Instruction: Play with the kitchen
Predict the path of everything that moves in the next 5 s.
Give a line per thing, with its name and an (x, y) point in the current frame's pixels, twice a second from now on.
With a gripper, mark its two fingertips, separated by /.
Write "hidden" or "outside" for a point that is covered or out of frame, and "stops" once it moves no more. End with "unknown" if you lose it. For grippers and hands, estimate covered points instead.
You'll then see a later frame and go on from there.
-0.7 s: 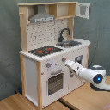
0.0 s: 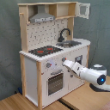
gripper: (63, 64)/(68, 70) (58, 62)/(62, 67) (53, 61)/(57, 67) (51, 63)/(54, 70) (48, 62)/(51, 69) (46, 63)/(49, 70) (47, 66)/(47, 66) stops

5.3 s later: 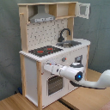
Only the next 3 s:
gripper: (48, 66)/(48, 66) (48, 66)/(48, 66) (48, 66)/(48, 66) (48, 66)/(48, 66) (45, 68)/(51, 64) (46, 68)/(53, 64) (50, 68)/(57, 64)

